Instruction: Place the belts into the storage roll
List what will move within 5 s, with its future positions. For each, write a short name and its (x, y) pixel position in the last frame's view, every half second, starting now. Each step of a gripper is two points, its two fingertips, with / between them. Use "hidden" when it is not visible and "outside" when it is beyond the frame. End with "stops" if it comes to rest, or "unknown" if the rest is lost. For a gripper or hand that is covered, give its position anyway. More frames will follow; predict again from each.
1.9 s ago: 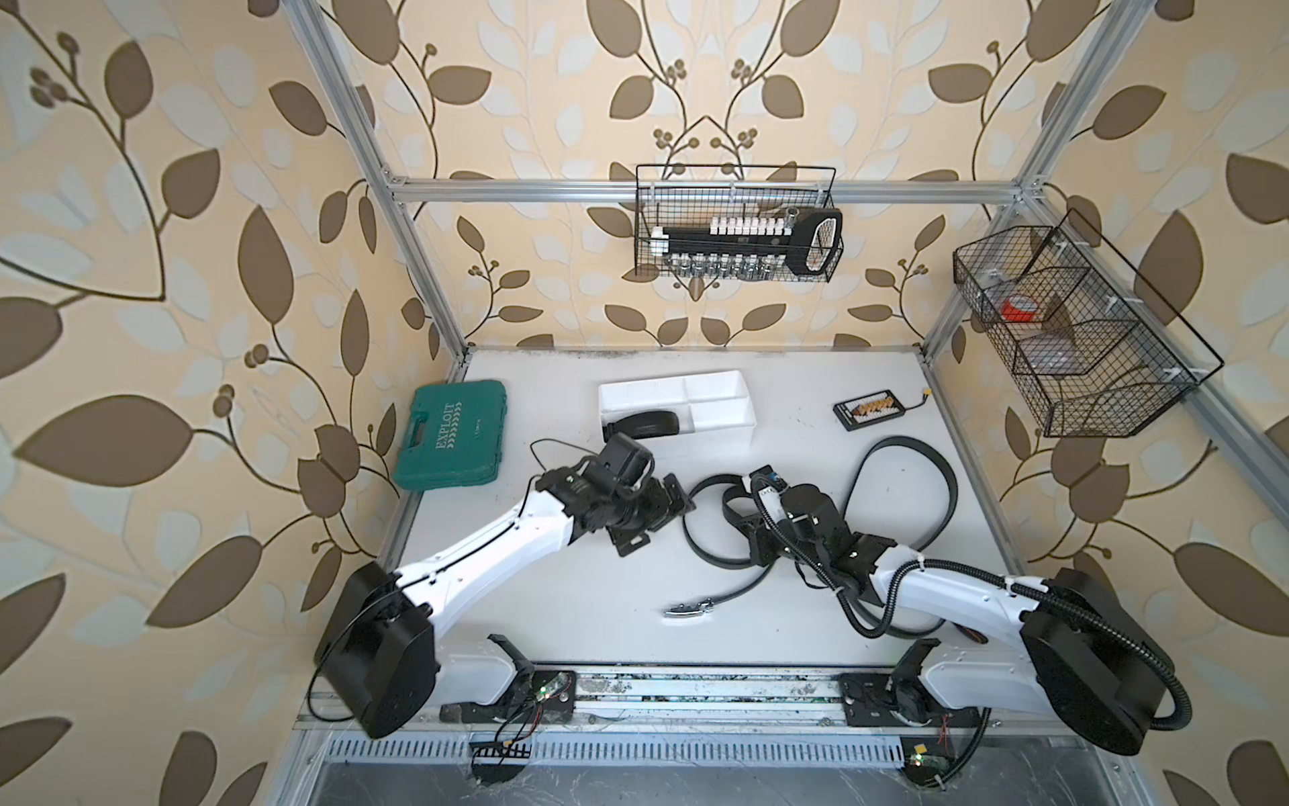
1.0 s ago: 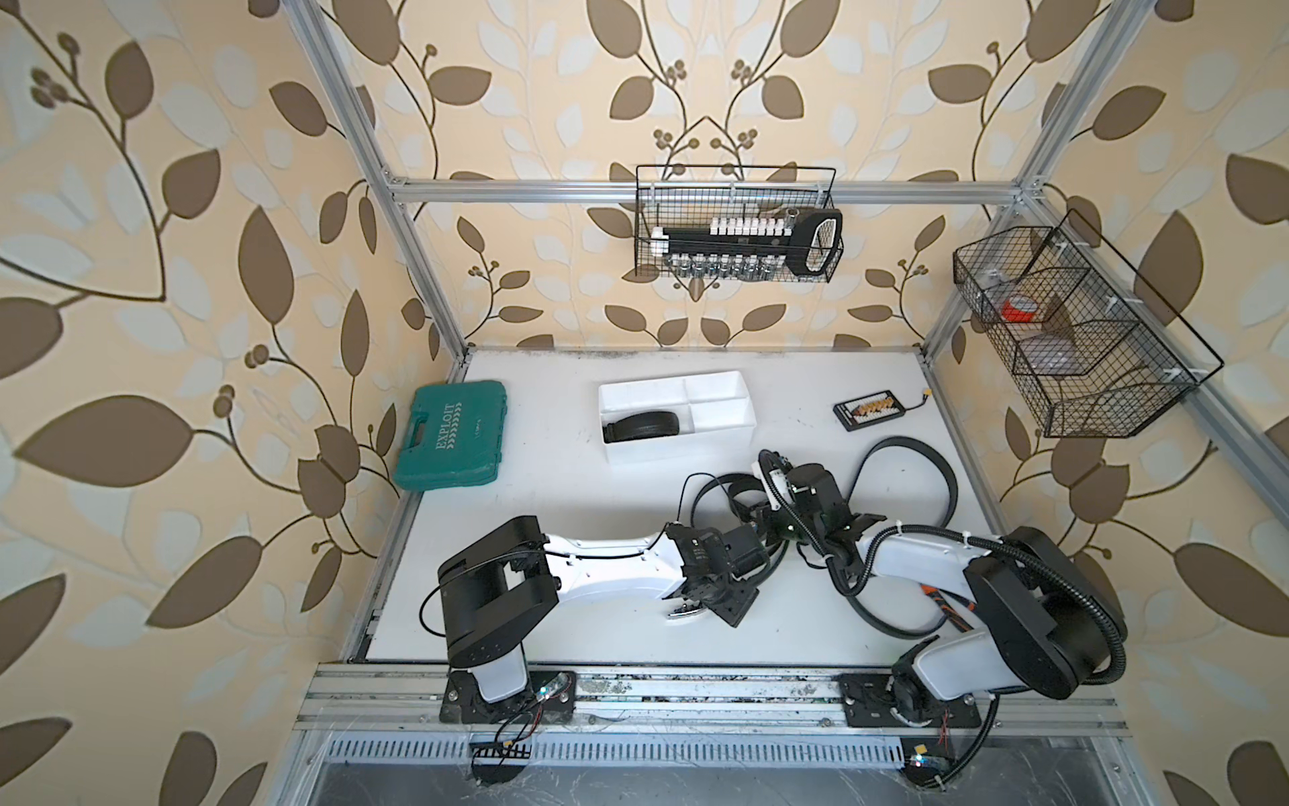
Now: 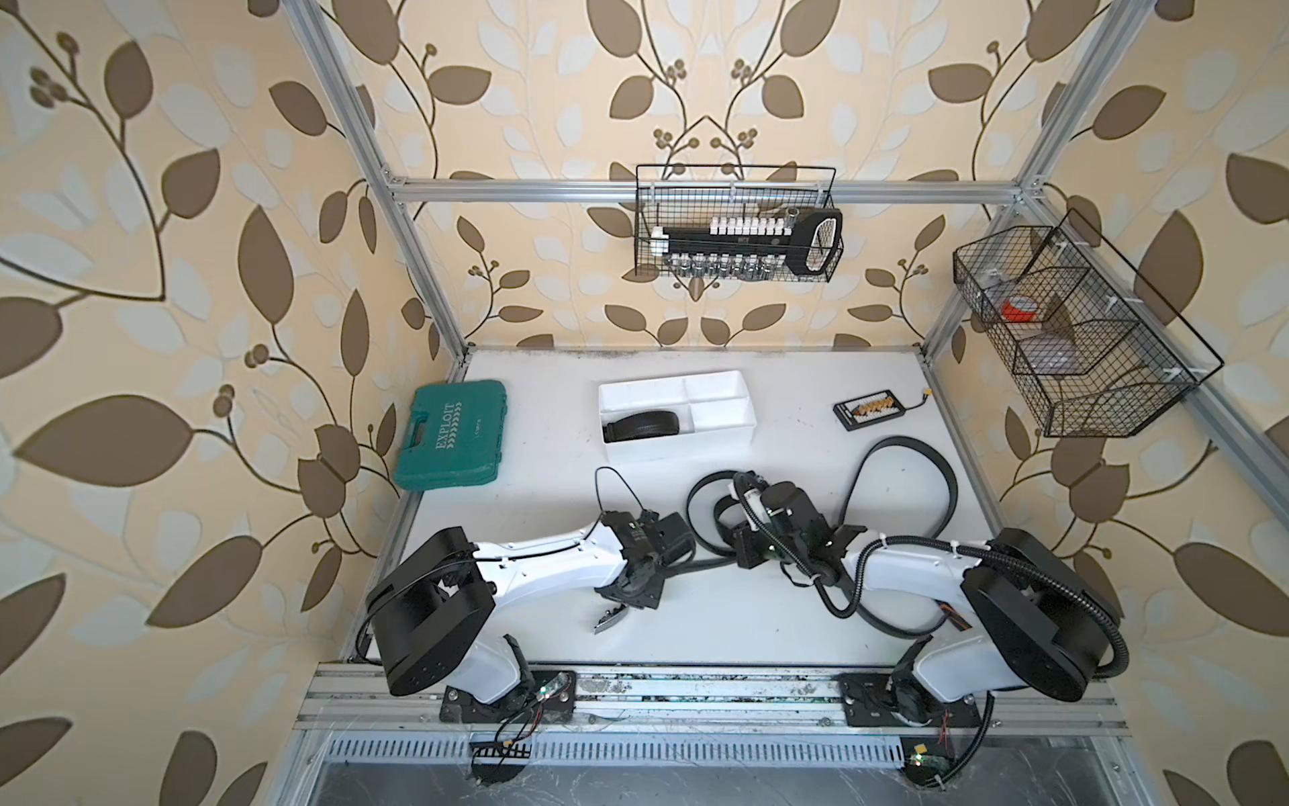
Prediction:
black belt with silver buckle: (707, 534) (672, 568) (691, 565) (696, 574) (683, 577) (679, 572) (679, 572) (679, 572) (680, 569) (686, 557) (694, 553)
robot's left gripper: (626, 590)/(636, 593) (624, 528)/(633, 528) (716, 499)/(724, 502) (749, 500)/(790, 522) (652, 412)/(703, 412) (596, 590)/(639, 566) (608, 589)/(648, 565) (621, 561)/(663, 546) (633, 567)/(647, 564) (672, 527)/(674, 527) (718, 521)/(721, 521)
robot's right gripper: (725, 537)/(726, 537) (680, 615)/(681, 614) (673, 624)/(674, 622) (658, 609)/(659, 607) (658, 603)/(659, 602) (659, 603)/(660, 601) (659, 603)/(660, 601) (659, 602)/(660, 601) (661, 600)/(662, 599) (663, 613)/(664, 611) (655, 606)/(655, 604)

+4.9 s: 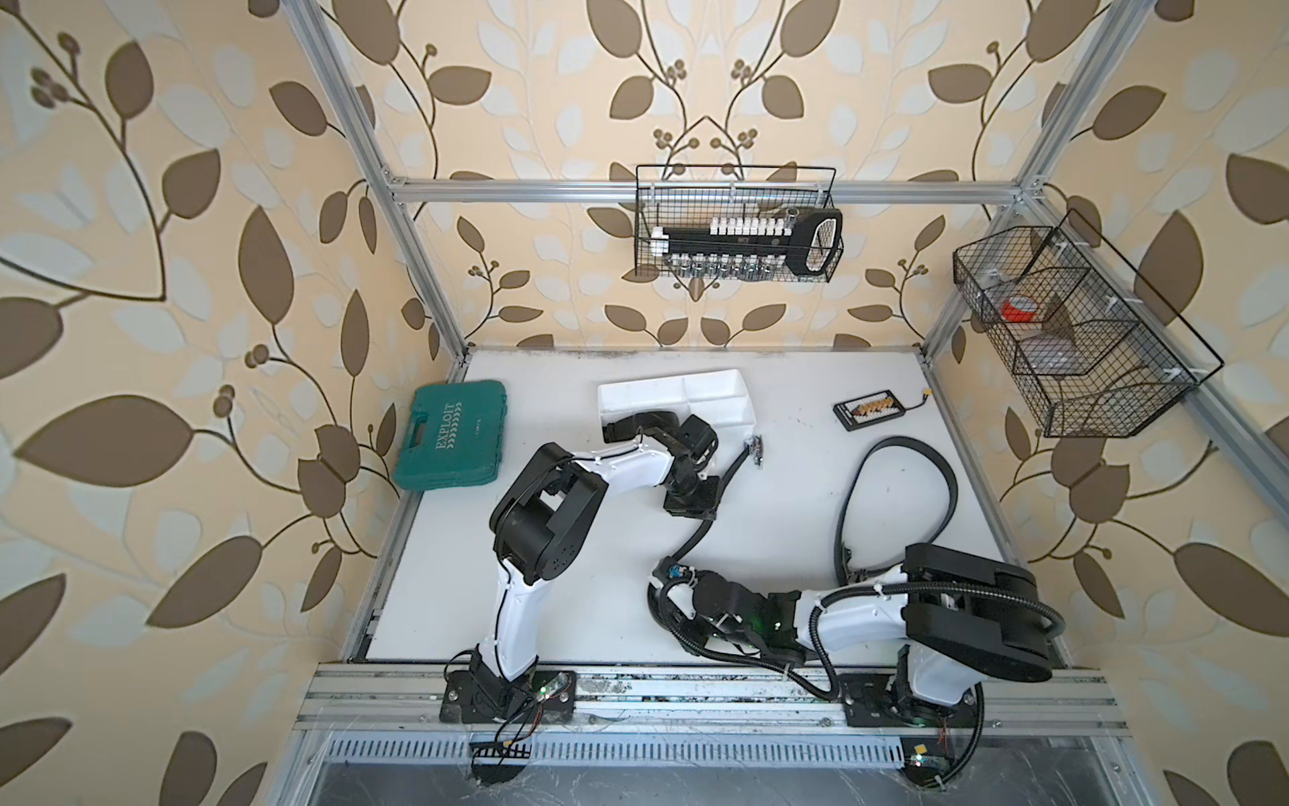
black belt with silver buckle: (697, 550) (685, 564) (683, 566) (683, 566) (684, 565) (685, 566) (677, 572) (669, 578) (677, 568) (687, 564) (697, 558)
robot's left gripper: (714, 518)/(716, 518) (656, 487)/(699, 479) (581, 589)/(619, 565) (613, 602)/(643, 577) (634, 600)/(655, 591) (638, 601)/(645, 600) (633, 595)/(640, 595) (622, 597)/(629, 598) (626, 586)/(636, 587) (635, 589)/(643, 591) (640, 564)/(647, 565)
robot's right gripper: (658, 609)/(659, 607) (646, 603)/(647, 602) (645, 603)/(646, 601) (643, 604)/(644, 603) (643, 606)/(644, 604) (639, 632)/(661, 591) (702, 525)/(734, 495) (694, 528)/(720, 496) (713, 525)/(715, 524) (754, 523)/(756, 523) (753, 558)/(770, 553)

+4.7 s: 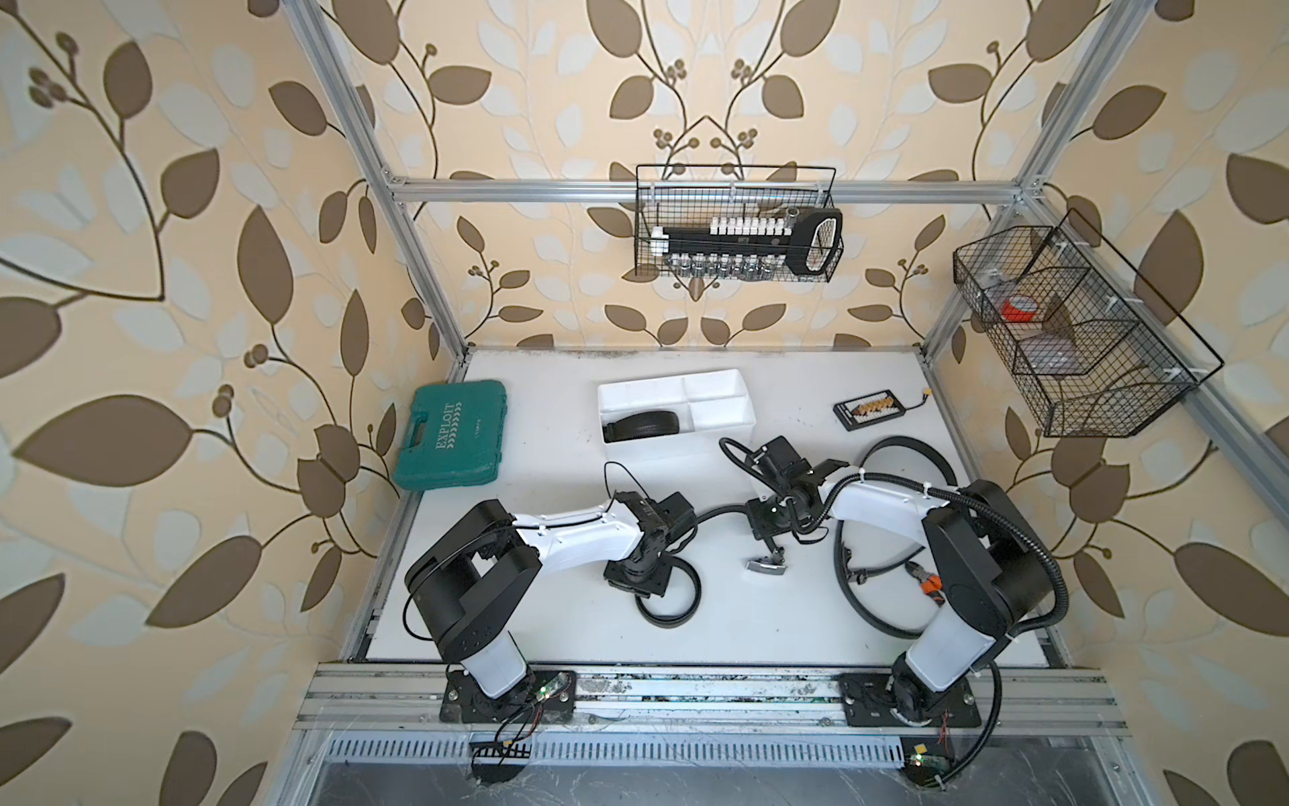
black belt with silver buckle: (691, 564) (701, 553) (711, 543) (714, 537) (711, 537) (716, 536) (724, 536) (736, 536) (732, 522) (734, 525) (735, 534)
robot's left gripper: (636, 588)/(643, 590) (644, 553)/(650, 555) (654, 534)/(660, 536) (671, 515)/(678, 516) (684, 523)/(691, 523) (667, 521)/(714, 515) (706, 575)/(754, 605) (694, 566)/(734, 605) (668, 509)/(707, 540) (668, 513)/(708, 543) (644, 561)/(694, 553)
robot's right gripper: (756, 526)/(758, 526) (739, 544)/(777, 535) (710, 507)/(740, 504) (709, 521)/(732, 524) (727, 523)/(731, 523) (736, 521)/(741, 521) (744, 520)/(750, 519) (758, 519)/(763, 519) (765, 528)/(771, 527) stops

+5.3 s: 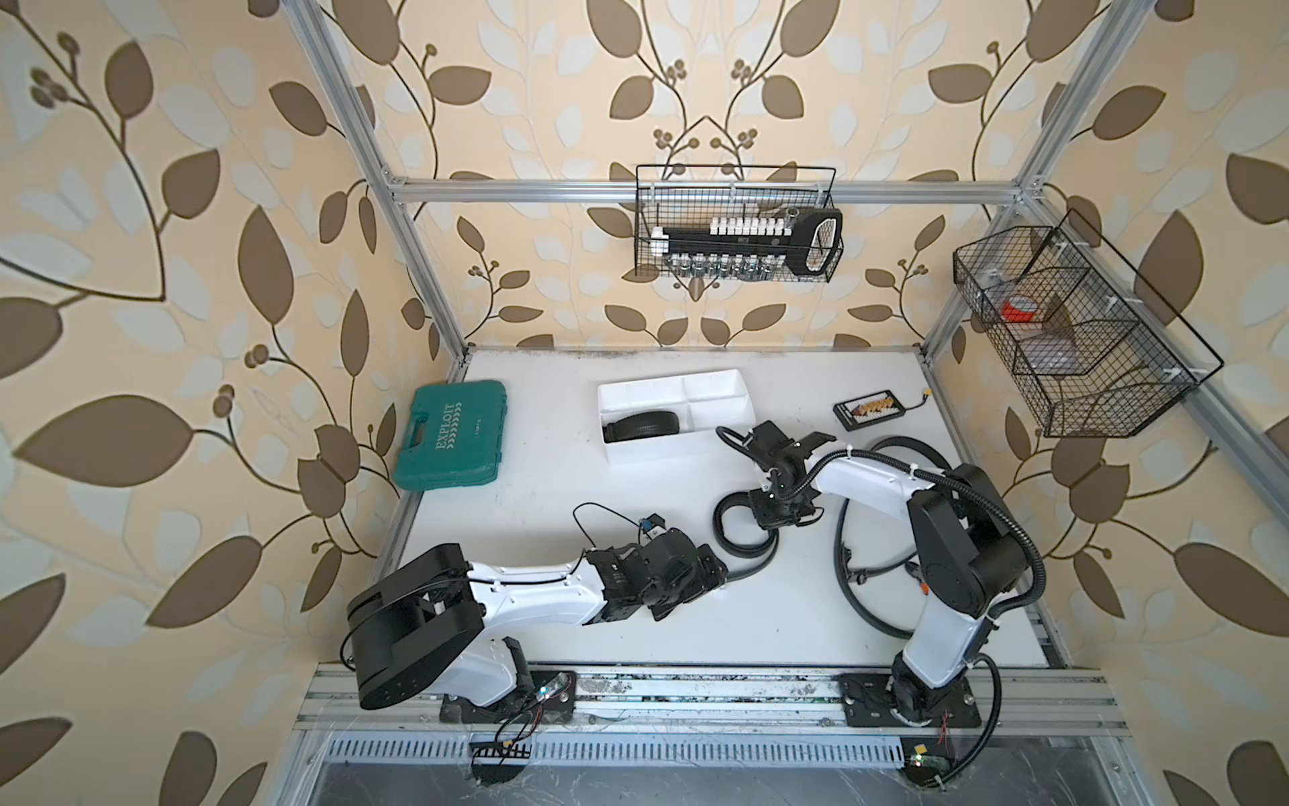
black belt with silver buckle: (735, 538) (735, 538) (741, 532) (739, 528) (739, 530) (736, 532) (719, 529) (698, 521) (703, 534) (711, 541) (710, 546)
robot's left gripper: (683, 594)/(725, 570) (712, 611)/(746, 574) (723, 570)/(750, 531) (702, 553)/(743, 531) (703, 540)/(729, 533) (705, 539)/(720, 536) (681, 537)/(697, 538) (661, 516)/(677, 519) (668, 532)/(684, 534) (674, 543)/(690, 542) (673, 549)/(688, 549)
robot's right gripper: (767, 525)/(772, 524) (767, 525)/(772, 524) (767, 525)/(772, 524) (766, 525)/(771, 523) (764, 528)/(770, 526) (762, 532)/(768, 531) (742, 506)/(781, 499) (711, 568)/(744, 515) (702, 589)/(713, 537) (706, 570)/(713, 527) (715, 565)/(717, 537)

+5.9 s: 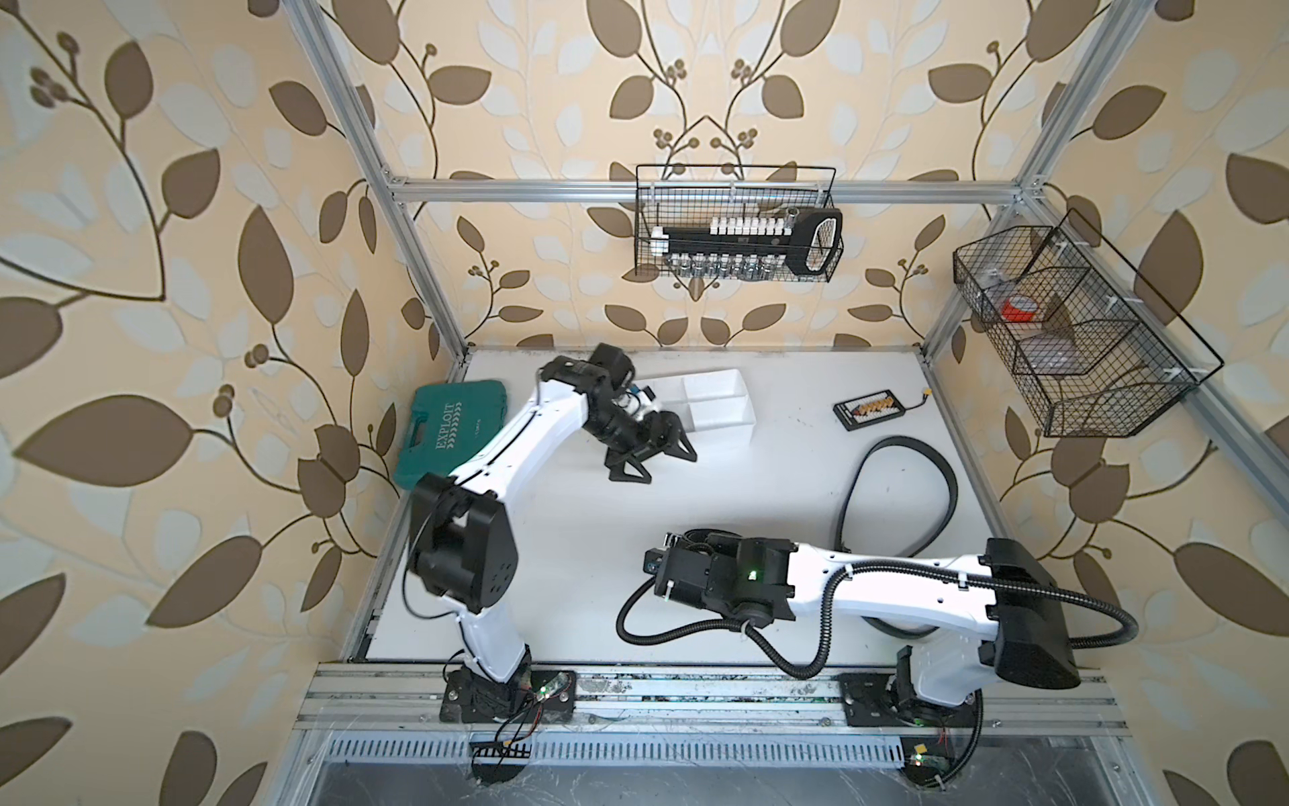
black belt with silver buckle: (709, 554) (736, 475) (763, 395) (759, 375) (731, 381) (729, 392) (725, 408) (717, 426) (711, 425) (729, 429) (723, 441)
robot's left gripper: (652, 480)/(694, 459) (587, 469)/(625, 443) (568, 478)/(610, 455) (569, 481)/(612, 459) (574, 483)/(615, 460) (574, 488)/(614, 464) (570, 483)/(610, 458) stops
robot's right gripper: (716, 566)/(719, 546) (753, 475)/(765, 459) (761, 411)/(775, 397) (758, 384)/(769, 371) (735, 388)/(742, 375) (732, 397)/(736, 383) (732, 413)/(735, 399) (719, 451)/(722, 439) (718, 429)/(722, 416) (733, 432)/(737, 419) (726, 445)/(729, 431)

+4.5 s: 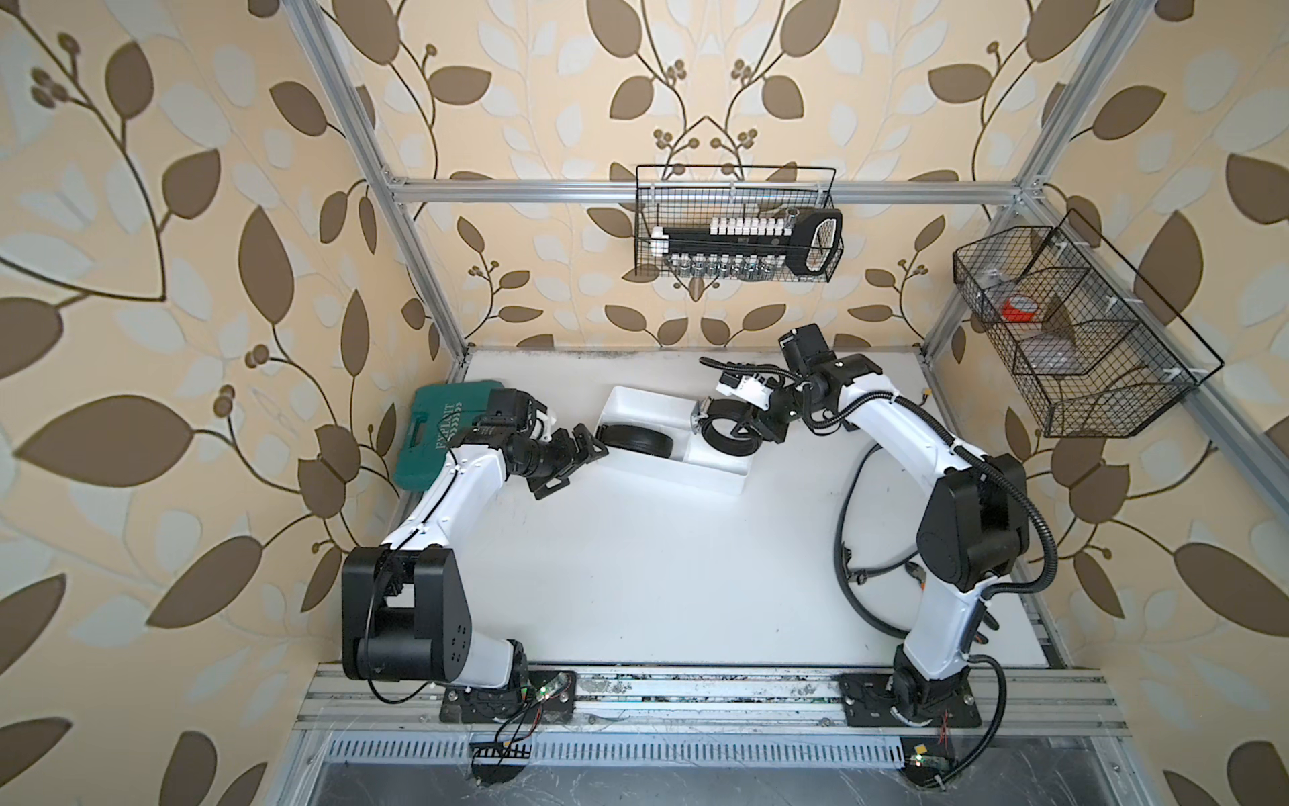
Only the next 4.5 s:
long black belt: (894, 532) (894, 532) (894, 532) (894, 532) (894, 532) (894, 532) (894, 532) (894, 532) (872, 532) (835, 532)
robot's right gripper: (733, 432)/(737, 419) (726, 445)/(729, 431) (728, 449)/(731, 436) (729, 456)/(732, 443) (725, 459)/(728, 446) (720, 454)/(726, 436) (724, 449)/(746, 410) (810, 479)/(863, 480) (828, 521)/(864, 530) (781, 533)/(783, 533)

